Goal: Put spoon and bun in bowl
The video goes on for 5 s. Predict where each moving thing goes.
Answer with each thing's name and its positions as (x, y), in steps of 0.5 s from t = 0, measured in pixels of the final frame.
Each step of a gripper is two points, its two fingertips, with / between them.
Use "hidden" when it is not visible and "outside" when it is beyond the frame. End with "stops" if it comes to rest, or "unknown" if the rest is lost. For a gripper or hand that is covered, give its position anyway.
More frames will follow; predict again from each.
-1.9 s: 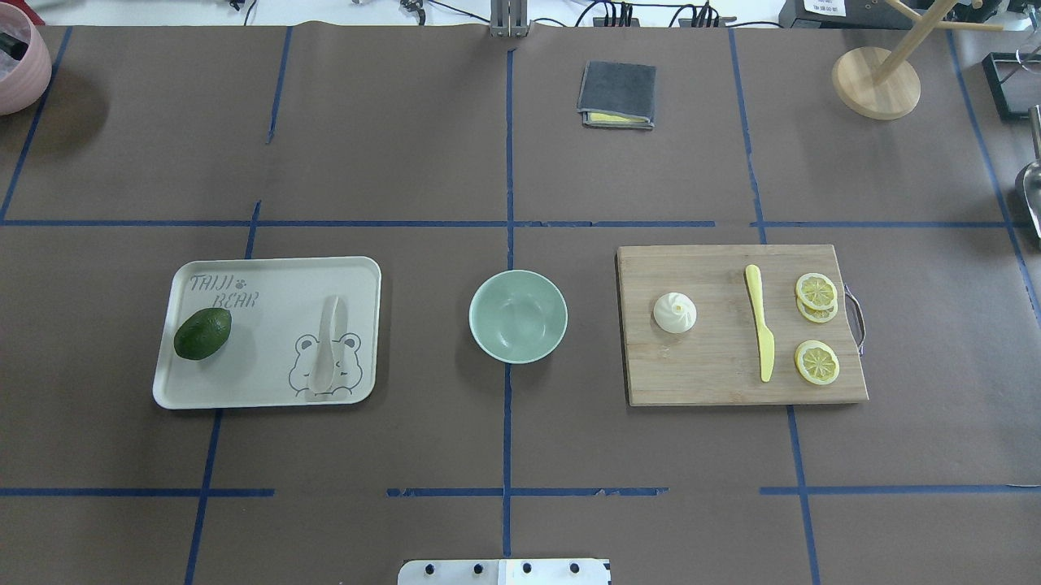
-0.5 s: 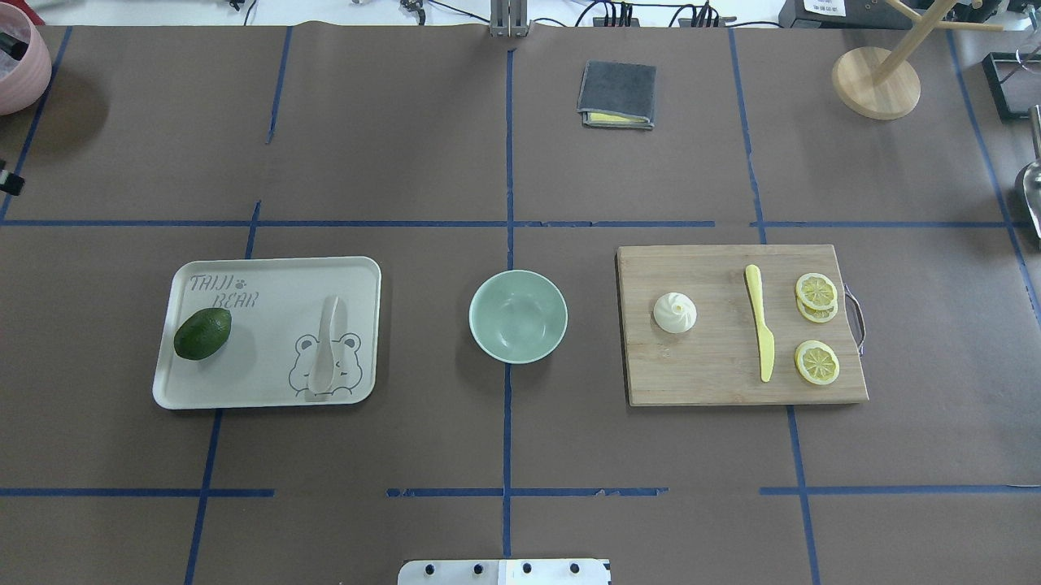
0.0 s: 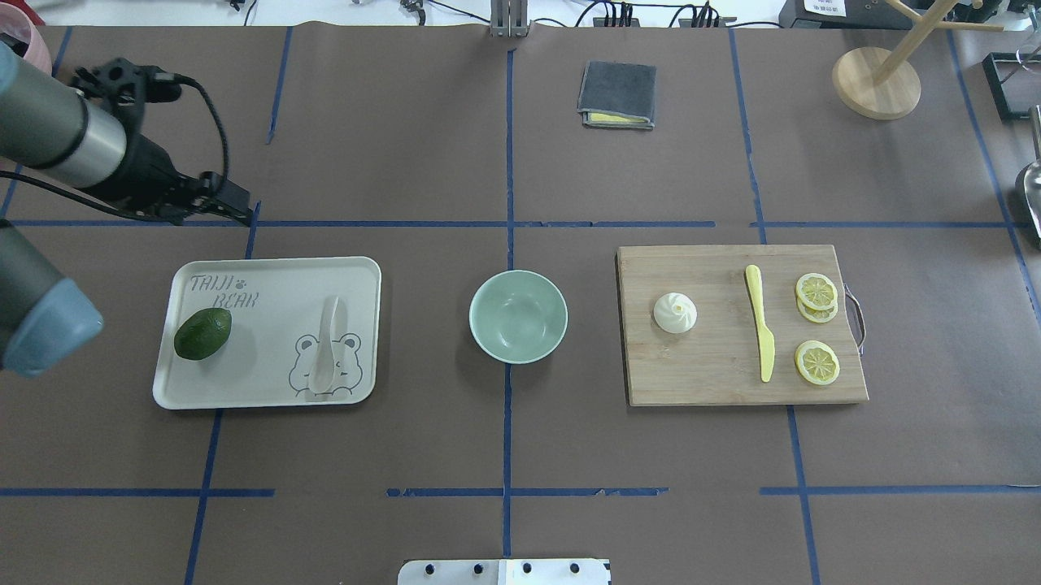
white ceramic spoon: (327, 346) (327, 346) (327, 346) (327, 346) (327, 346) (326, 346) (322, 347) (333, 340) (384, 322) (472, 305) (508, 298)
robot's left gripper: (179, 216)/(242, 219) (280, 282)/(340, 279) (294, 299)/(348, 297) (303, 314)/(350, 313) (310, 319)/(346, 318) (314, 322)/(342, 322) (323, 323)/(333, 323) (329, 308)/(341, 307) (407, 281)/(418, 278) (469, 275)/(479, 270) (494, 273)/(504, 268)
robot's right gripper: outside outside (1012, 164)/outside (962, 173)/(1027, 180) (926, 176)/(992, 185) (866, 177)/(933, 187) (788, 194)/(854, 205) (724, 236)/(788, 244) (670, 285)/(731, 290) (649, 303)/(707, 305) (648, 309)/(702, 311)

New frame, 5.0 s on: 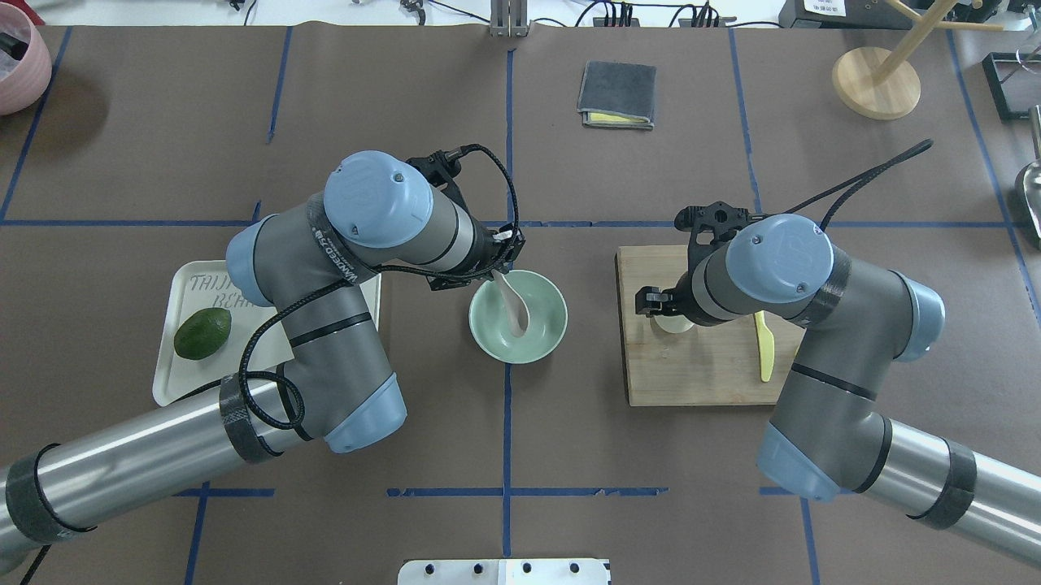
white steamed bun: (675, 312) (669, 313) (664, 305) (641, 271) (590, 252) (527, 279) (500, 301) (502, 324) stops
robot's left gripper: (494, 274)/(504, 269) (498, 279)/(507, 274) (481, 284)/(527, 263) (440, 263)/(499, 242) (318, 216)/(384, 214) (172, 152)/(242, 167) (82, 124)/(153, 148) (38, 129)/(110, 156) outside outside outside
robot's right gripper: (649, 309)/(700, 311) (665, 309)/(676, 310) (664, 302)/(673, 302) (648, 265)/(654, 266) (589, 242)/(596, 242) (520, 272)/(526, 273) (501, 288)/(530, 290) (485, 287)/(549, 292) (526, 280)/(592, 281) (659, 232)/(727, 230) (893, 209)/(960, 197)

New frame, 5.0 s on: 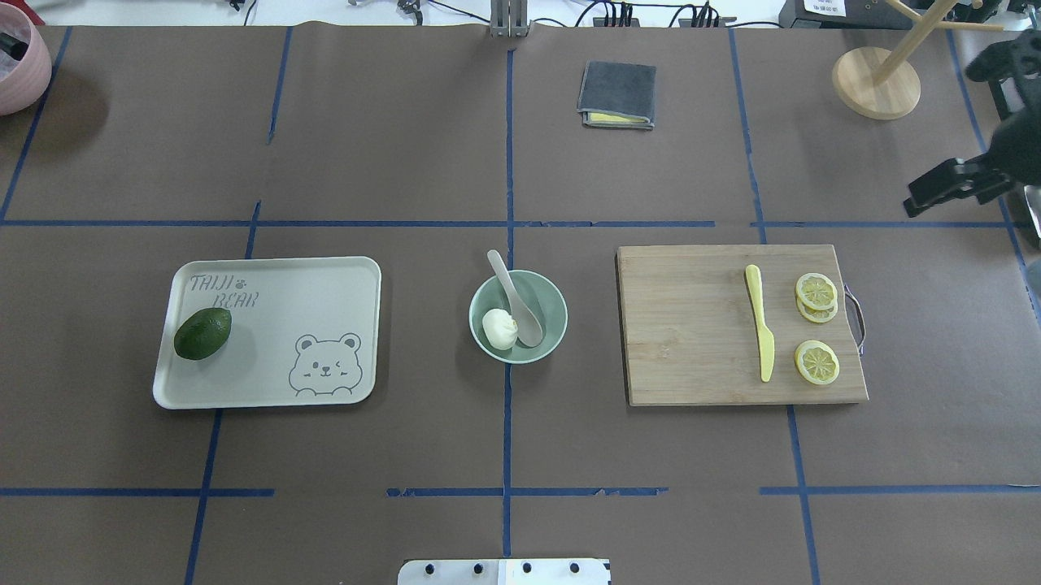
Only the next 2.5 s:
robot's right gripper: (911, 209)/(978, 197) outside outside outside outside outside

